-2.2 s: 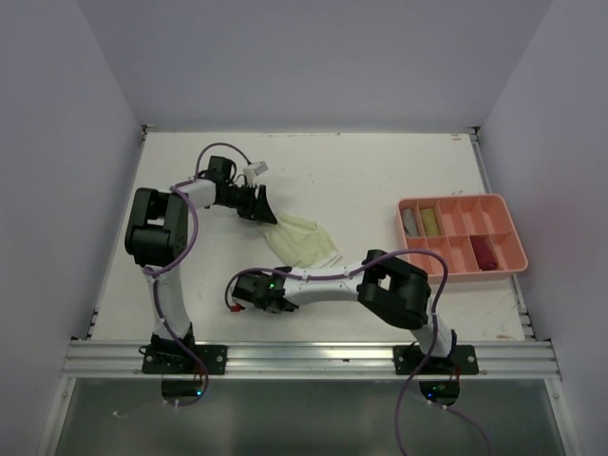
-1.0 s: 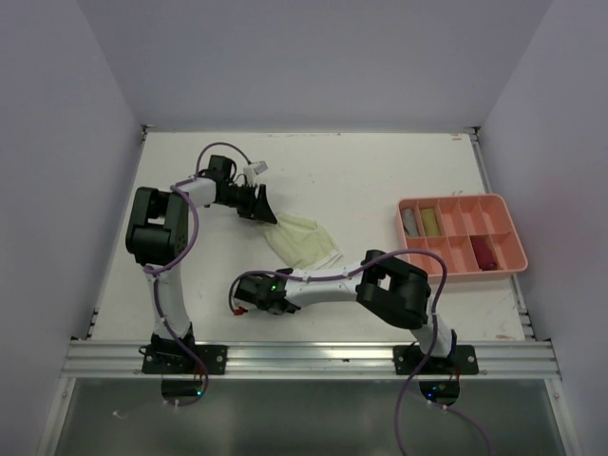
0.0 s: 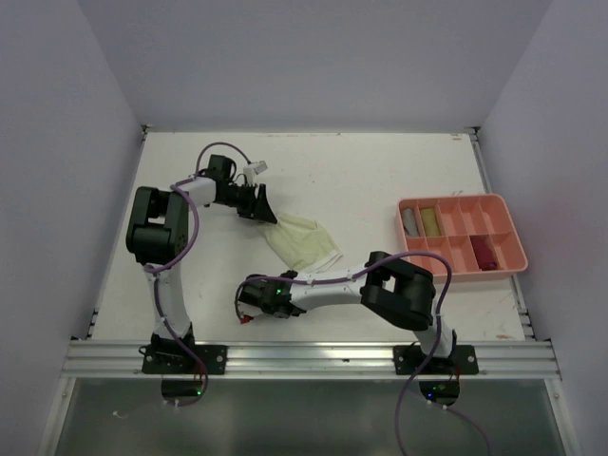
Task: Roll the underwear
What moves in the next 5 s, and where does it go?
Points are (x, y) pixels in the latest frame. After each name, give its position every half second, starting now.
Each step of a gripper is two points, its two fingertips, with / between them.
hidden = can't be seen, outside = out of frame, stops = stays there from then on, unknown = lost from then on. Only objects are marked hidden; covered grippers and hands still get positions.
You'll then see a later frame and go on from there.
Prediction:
pale yellow underwear: (301, 241) (301, 241) (301, 241) (301, 241) (300, 242) (298, 242) (303, 251) stops
robot's left gripper: (269, 220)/(276, 222) (269, 221)/(276, 222) (269, 220)/(276, 221) (269, 219)/(276, 220) (266, 197)/(274, 202) (260, 227)/(266, 230) (286, 199)/(293, 201) (260, 235)/(266, 238) (263, 268)/(267, 268) (273, 270)/(277, 269) (274, 270)/(278, 268)
robot's right gripper: (297, 281)/(293, 274) (299, 280)/(298, 279) (299, 283)/(299, 283) (301, 289)/(300, 286) (319, 213)/(321, 209) (322, 250)/(323, 249) (304, 269)/(309, 267) (290, 210)/(295, 208) (298, 230)/(304, 229) stops

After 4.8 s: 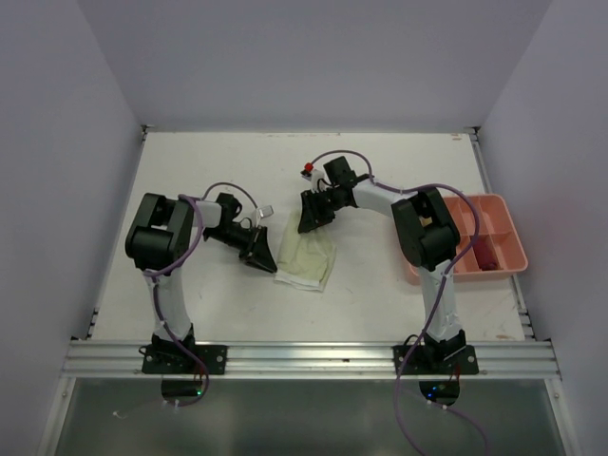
pale yellow underwear: (307, 253) (308, 253) (308, 253) (309, 252) (316, 257) (319, 259) (302, 239) (295, 230) (293, 230) (292, 241) (292, 250)
robot's left gripper: (274, 270)/(277, 269) (277, 271)/(279, 270) (278, 271)/(278, 271) (276, 278)/(276, 278) (270, 258)/(273, 258) (296, 248)/(299, 250) (288, 231)/(291, 235) (278, 210)/(278, 221) (292, 239)/(295, 242) (283, 253)/(285, 253) (276, 225)/(278, 235)
robot's right gripper: (300, 232)/(305, 230) (300, 232)/(305, 230) (300, 231)/(306, 230) (305, 228)/(310, 227) (313, 233)/(320, 233) (324, 200)/(332, 200) (336, 202)/(342, 201) (336, 203)/(340, 203) (310, 209)/(313, 209) (317, 235)/(320, 236) (315, 221)/(320, 219)

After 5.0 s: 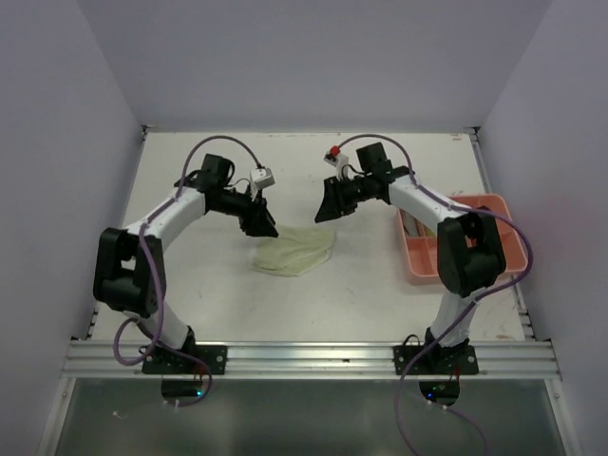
pale yellow underwear: (292, 250) (292, 250) (292, 250) (292, 250) (293, 256) (293, 256) (300, 249) (304, 237) (306, 228) stops
robot's left gripper: (275, 225)/(278, 235) (249, 267)/(246, 283) (251, 259)/(248, 272) (252, 266)/(251, 270) (250, 272)/(250, 272) (253, 269)/(253, 269) (265, 241)/(265, 241) (269, 221)/(269, 221) (277, 208)/(277, 208) (276, 198)/(281, 205) (264, 175)/(273, 185)
robot's right gripper: (315, 221)/(320, 219) (300, 279)/(300, 267) (297, 283)/(295, 272) (290, 275)/(290, 274) (294, 281)/(294, 281) (298, 281)/(298, 281) (297, 254)/(297, 254) (306, 230)/(306, 230) (313, 223)/(313, 223) (313, 212)/(316, 211) (319, 200)/(321, 200)

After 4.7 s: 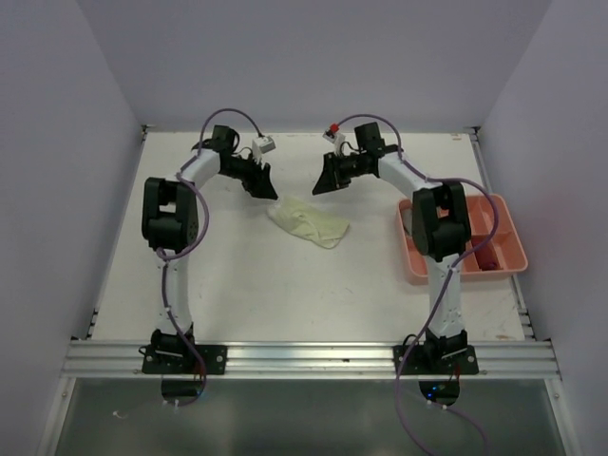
pale yellow underwear: (309, 222) (306, 231) (299, 241) (291, 249) stops
robot's left gripper: (272, 188)/(278, 197) (251, 183)/(261, 192) (253, 219)/(263, 224) (260, 202)/(271, 210) (285, 203)/(298, 215) (288, 215)/(299, 224) (291, 220)/(299, 226) (294, 221)/(302, 228) (297, 226)/(297, 226) (306, 222)/(306, 222) (305, 233)/(305, 233)
robot's right gripper: (313, 193)/(315, 193) (323, 213)/(324, 213) (307, 274)/(307, 274) (324, 220)/(326, 220) (308, 215)/(309, 216) (307, 228)/(308, 229) stops

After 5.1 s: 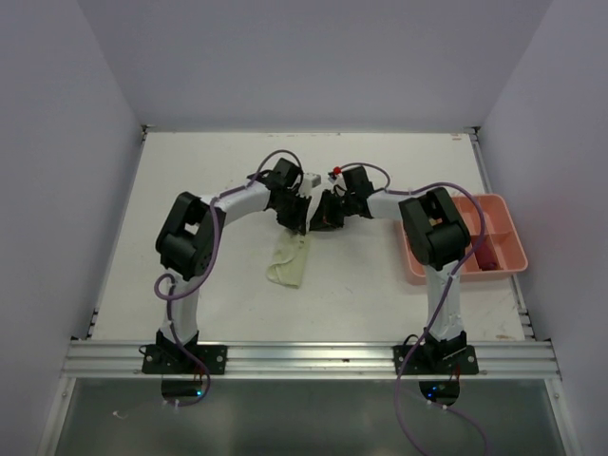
robot's left gripper: (304, 233)/(305, 233) (304, 230)/(313, 232) (302, 229)/(313, 232) (302, 229)/(313, 232) (302, 230)/(312, 233) (298, 240)/(303, 243) (297, 244)/(301, 244) (296, 252)/(299, 251) (298, 261)/(301, 259) stops
robot's right gripper: (307, 228)/(308, 229) (319, 212)/(319, 212) (312, 215)/(312, 215) (302, 221)/(303, 222) (303, 223)/(304, 223) (303, 222)/(303, 223) (302, 221)/(302, 221) (302, 218)/(303, 218) (305, 207)/(306, 207) (301, 215)/(303, 215) (293, 235)/(296, 236)

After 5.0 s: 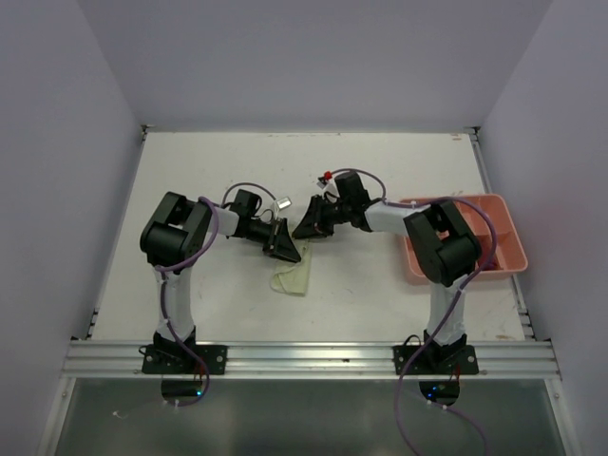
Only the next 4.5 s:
pale yellow underwear: (294, 258) (294, 258) (293, 258) (293, 257) (296, 250) (299, 243) (300, 239) (288, 247) (289, 244) (290, 240)
robot's left gripper: (298, 261)/(301, 260) (298, 261)/(301, 260) (298, 261)/(301, 260) (296, 234)/(301, 238) (306, 272)/(310, 278) (297, 278)/(302, 283) (265, 248)/(271, 258) (245, 221)/(253, 232) (258, 240)/(266, 246) (267, 208)/(278, 217)
robot's right gripper: (293, 235)/(296, 236) (295, 241)/(297, 243) (297, 227)/(300, 229) (302, 226)/(305, 228) (298, 190)/(302, 194) (293, 196)/(295, 197) (307, 228)/(307, 228) (321, 245)/(321, 245) (326, 253)/(326, 253) (310, 278)/(310, 278)

